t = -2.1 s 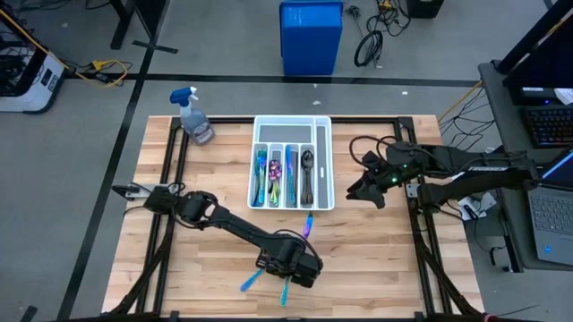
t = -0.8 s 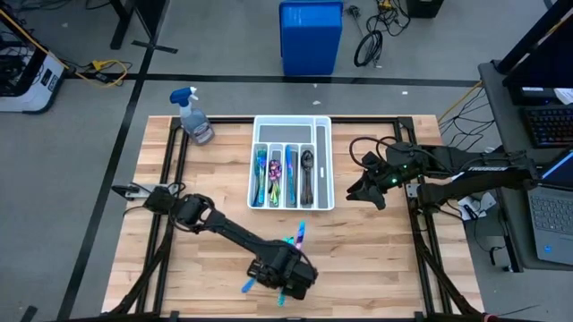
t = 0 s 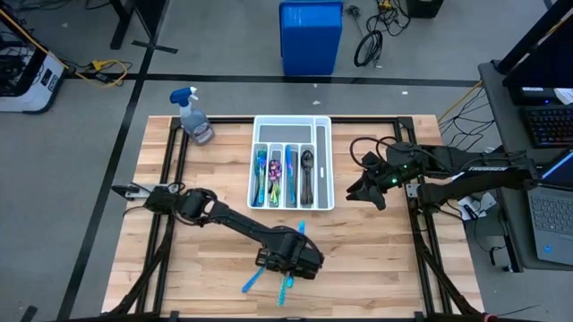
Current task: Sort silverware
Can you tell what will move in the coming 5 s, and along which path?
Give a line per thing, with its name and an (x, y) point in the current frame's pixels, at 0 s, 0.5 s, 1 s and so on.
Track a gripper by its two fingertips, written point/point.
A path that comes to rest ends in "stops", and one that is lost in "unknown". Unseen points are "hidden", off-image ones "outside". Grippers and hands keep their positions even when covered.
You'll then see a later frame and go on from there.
iridescent purple-blue knife: (296, 254) (286, 266) (282, 269) (282, 270) (284, 272) (286, 273) stops
robot's left gripper: (279, 272)/(291, 275) (267, 280)/(279, 285) (266, 286)/(277, 292) (270, 279)/(282, 285) (271, 280)/(282, 285) (274, 283)/(276, 284) (272, 282)/(273, 283) (279, 285)/(280, 286) (273, 279)/(286, 286) (271, 279)/(280, 285) (275, 286)/(275, 286)

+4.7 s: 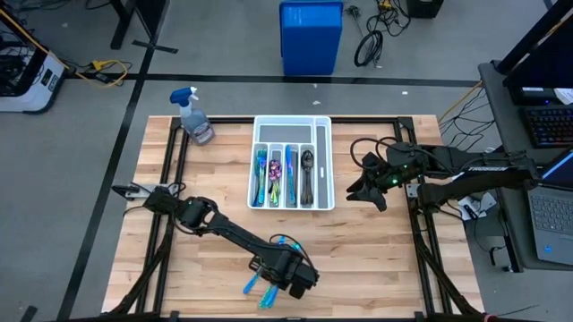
robot's left gripper: (273, 282)/(277, 284) (274, 284)/(274, 285) (275, 281)/(275, 281) (279, 283)/(279, 283) (280, 284)/(280, 284) (282, 284)/(282, 284) (283, 290)/(293, 294) (273, 278)/(288, 286) (277, 284)/(285, 289) (278, 284)/(279, 285) (279, 283)/(279, 283)
robot's right gripper: (347, 198)/(347, 192) (347, 198)/(347, 192) (347, 198)/(347, 192) (347, 198)/(347, 192) (347, 198)/(347, 192) (346, 211)/(345, 204) (343, 219)/(342, 212) stops

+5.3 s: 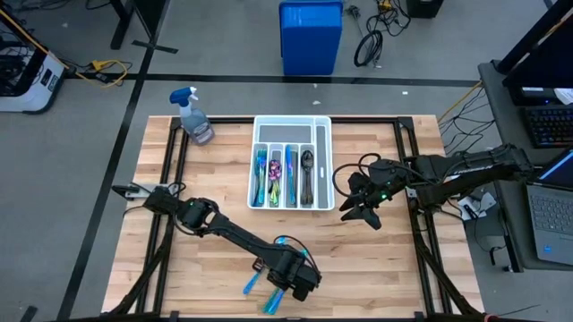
robot's right gripper: (341, 218)/(340, 211) (342, 223)/(340, 216) (325, 231)/(324, 224) (319, 238)/(318, 231) (317, 239)/(315, 232) (318, 242)/(315, 235) (321, 245)/(317, 238) (327, 235)/(322, 228) stops

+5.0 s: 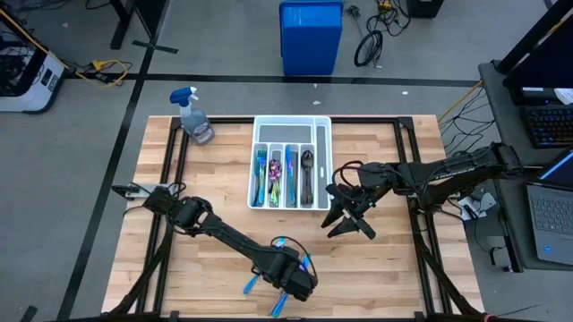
iridescent teal-handled utensil: (290, 284) (283, 279) (289, 285) (286, 281) (282, 274) stops
robot's left gripper: (279, 281)/(288, 286) (277, 283)/(286, 288) (286, 293)/(286, 293) (286, 287)/(286, 287) (281, 276)/(281, 276) (277, 256)/(277, 256) (275, 232)/(275, 232) (279, 249)/(279, 249) (283, 241)/(283, 241) (282, 244)/(286, 249) (276, 246)/(285, 258)
robot's right gripper: (327, 235)/(322, 227) (327, 235)/(322, 227) (325, 232)/(321, 224) (325, 230)/(320, 223) (314, 211)/(311, 202) (312, 201)/(309, 191) (315, 210)/(312, 201) (320, 245)/(316, 236) (318, 253)/(315, 245) (319, 263)/(319, 260) (326, 279)/(326, 279)

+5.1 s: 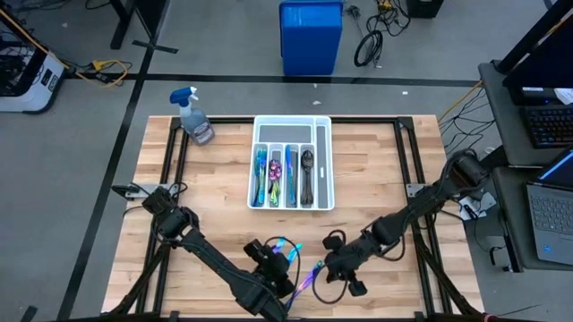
iridescent purple-blue knife: (301, 288) (301, 288) (301, 288) (299, 288) (296, 283) (295, 281) (294, 280) (292, 278) (292, 275) (290, 272) (289, 270)
robot's left gripper: (276, 246)/(285, 258) (276, 247)/(285, 259) (276, 246)/(285, 258) (278, 243)/(287, 254) (275, 243)/(285, 255) (276, 245)/(285, 256) (277, 244)/(286, 256) (276, 242)/(286, 254) (276, 242)/(286, 254) (276, 238)/(286, 250) (278, 236)/(288, 247)
robot's right gripper: (327, 281)/(327, 281) (318, 273)/(318, 273) (314, 272)/(314, 272) (310, 271)/(310, 271) (296, 248)/(296, 248) (301, 266)/(301, 266) (299, 267)/(299, 267) (297, 270)/(297, 270) (298, 269)/(298, 269) (290, 258)/(290, 258) (289, 259)/(289, 259)

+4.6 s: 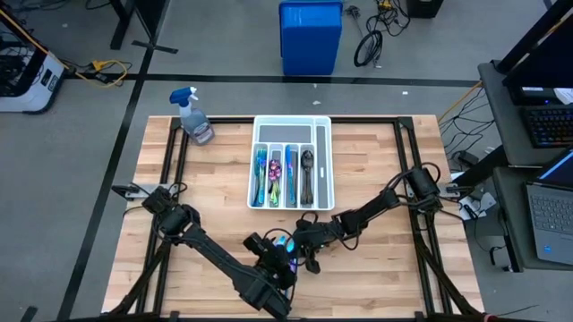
robot's left gripper: (276, 238)/(286, 249) (278, 235)/(288, 247) (278, 236)/(288, 247) (277, 236)/(288, 247) (277, 236)/(288, 247) (276, 237)/(287, 248) (278, 232)/(290, 243) (278, 240)/(291, 249) (289, 250)/(291, 253) (286, 263)/(286, 263) (288, 274)/(288, 274)
robot's right gripper: (289, 255)/(289, 255) (291, 265)/(291, 265) (292, 265)/(292, 265) (287, 253)/(287, 253) (283, 242)/(283, 242) (287, 258)/(287, 258) (293, 266)/(293, 266) (308, 261)/(308, 261) (326, 275)/(326, 275) (329, 281)/(329, 281) (329, 281)/(329, 281)

